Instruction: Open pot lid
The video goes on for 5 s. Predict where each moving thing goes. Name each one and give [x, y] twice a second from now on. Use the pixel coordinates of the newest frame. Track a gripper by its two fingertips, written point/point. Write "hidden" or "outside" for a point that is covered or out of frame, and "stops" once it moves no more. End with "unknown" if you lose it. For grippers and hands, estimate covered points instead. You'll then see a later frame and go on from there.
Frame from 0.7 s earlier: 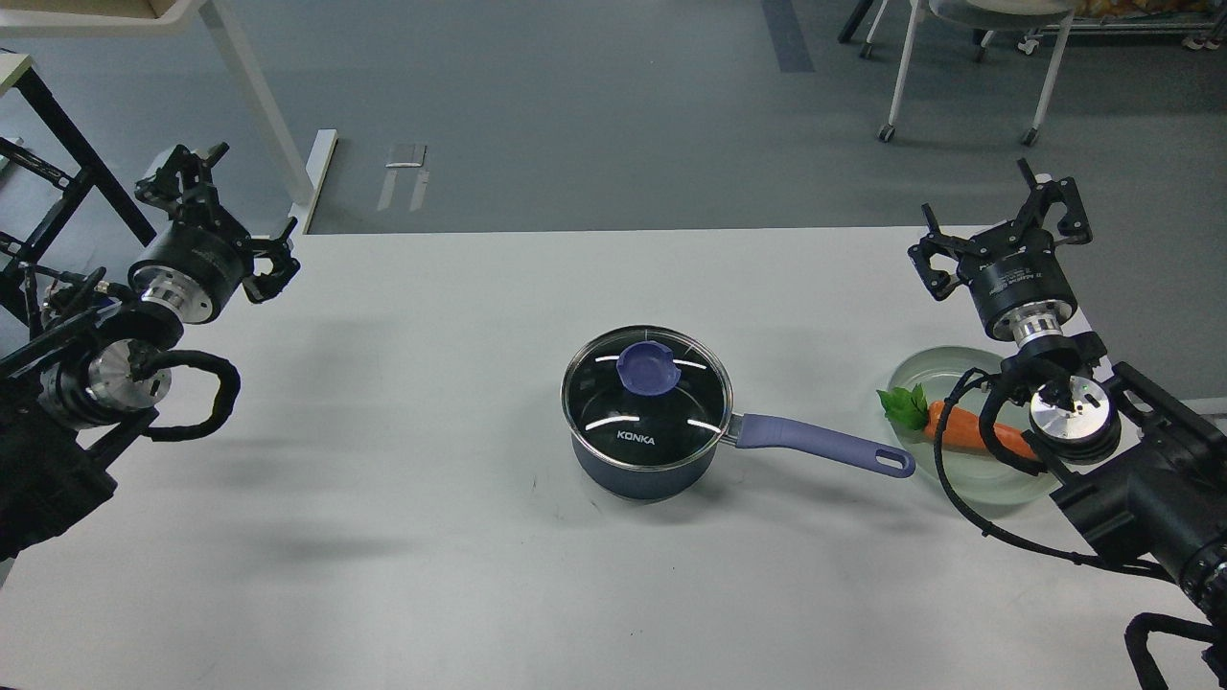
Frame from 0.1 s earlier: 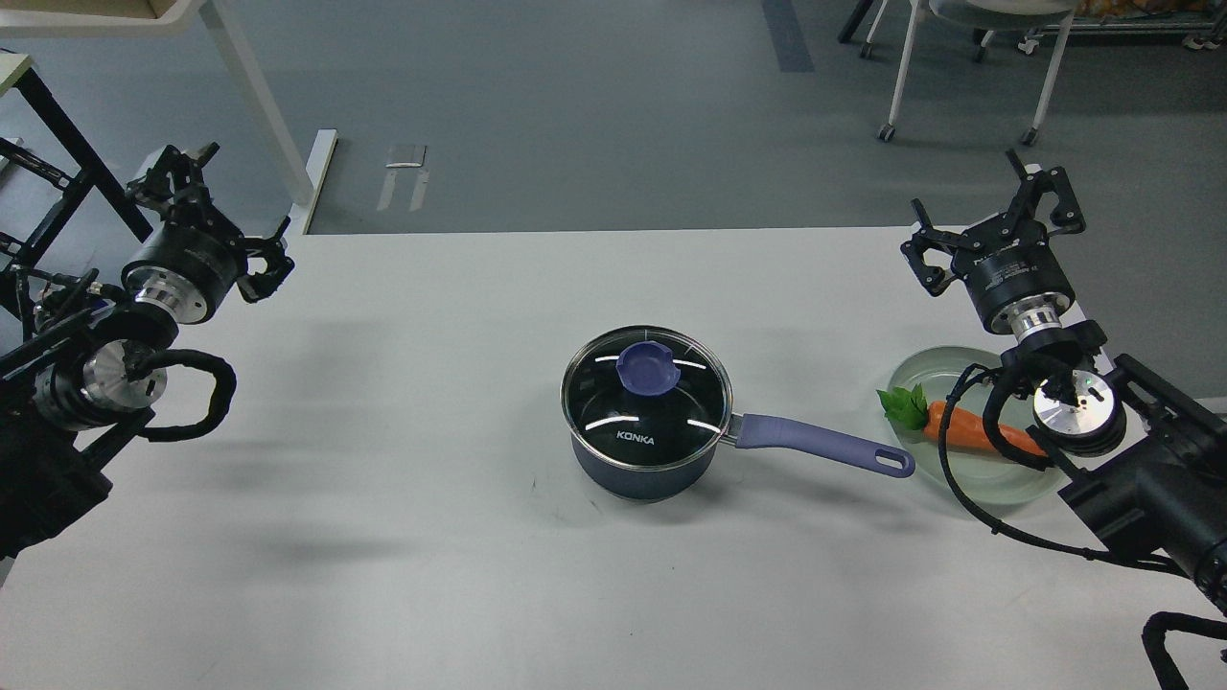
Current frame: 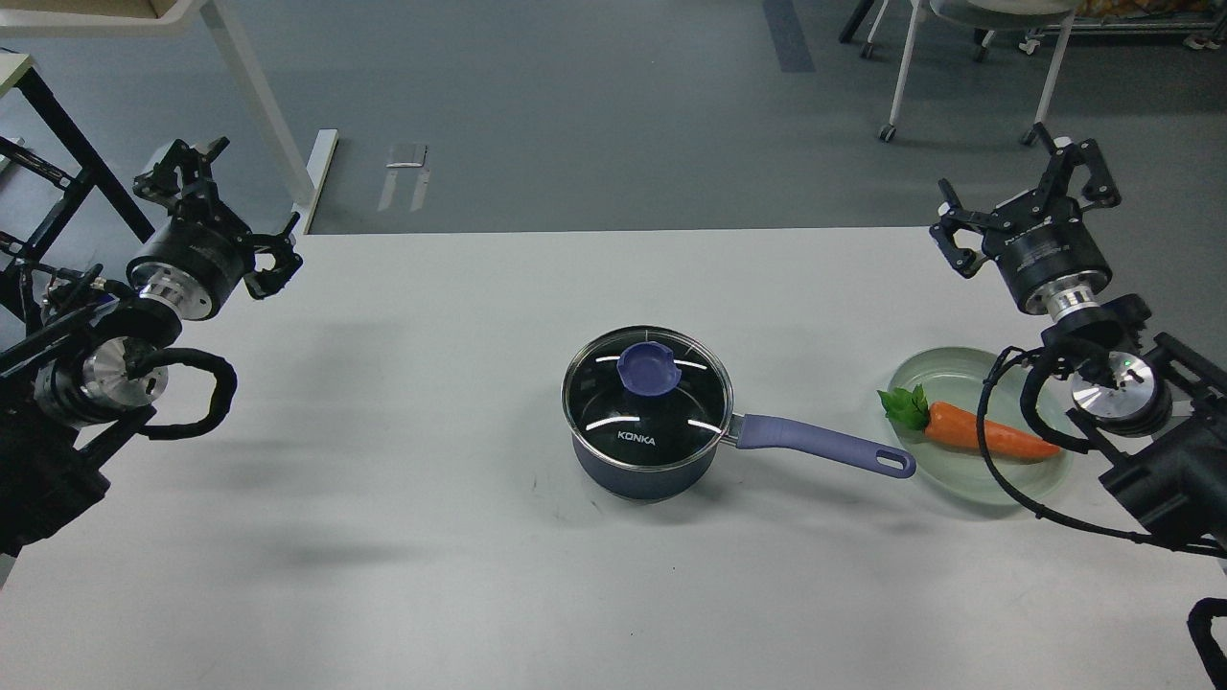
robot's left gripper: [220, 141]/[286, 209] [203, 134]/[266, 206] [184, 125]/[246, 200] [188, 110]/[250, 186] [185, 82]/[247, 161] [169, 64]/[234, 146] [178, 59]/[241, 142] [382, 96]/[377, 165] [665, 252]/[607, 214] [667, 393]/[626, 322] [665, 373]/[637, 328]
robot's right gripper: [1043, 119]/[954, 173] [1031, 13]/[986, 105] [796, 334]/[844, 308] [816, 498]/[846, 431] [794, 474]/[812, 431] [794, 453]/[809, 418] [802, 453]/[809, 437] [792, 447]/[797, 434] stops

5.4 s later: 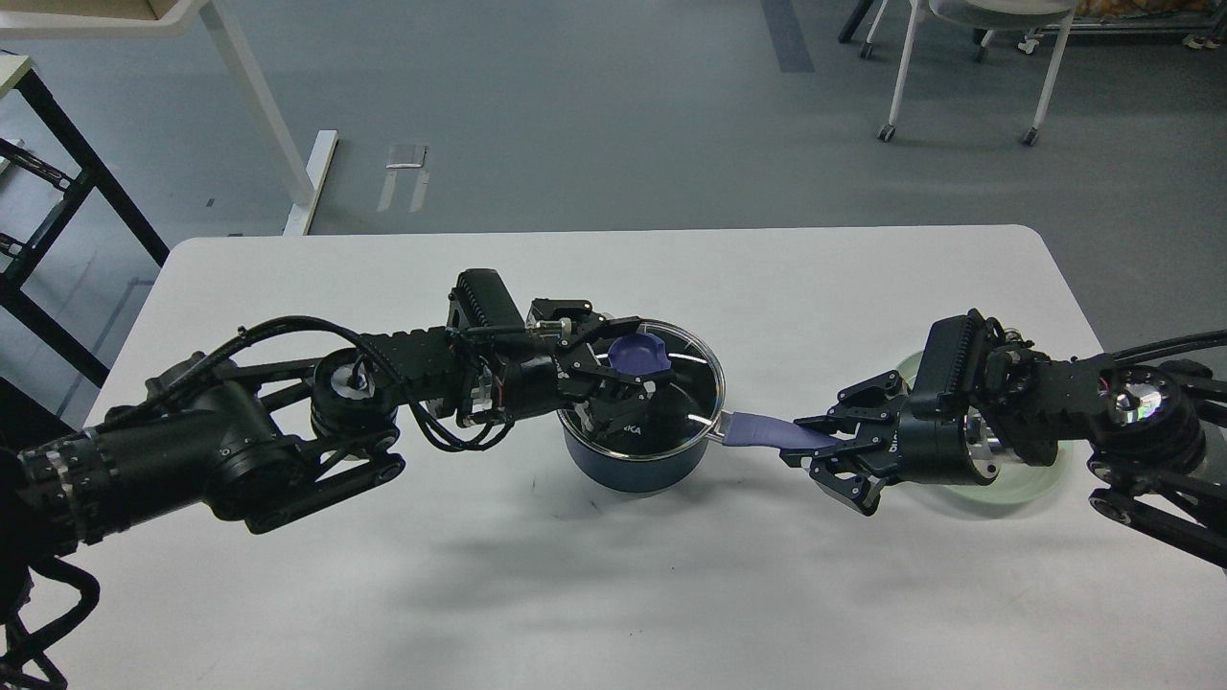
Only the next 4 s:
glass lid with blue knob: [640, 387] [554, 392] [435, 398] [333, 411] [304, 450] stops
robot's left gripper: [664, 380]/[637, 337] [660, 359]/[640, 330] [539, 267]/[515, 242] [347, 382]/[323, 360] [316, 432]/[283, 402] [319, 389]/[259, 354] [265, 157]/[217, 186] [199, 35]/[213, 113] [242, 71]/[292, 146]
robot's right gripper: [788, 452]/[793, 439] [789, 452]/[794, 439] [783, 450]/[789, 436] [782, 443]/[788, 429] [784, 445]/[790, 431] [779, 471]/[803, 408] [772, 246]/[818, 218] outside/[1030, 3] outside/[1019, 55]

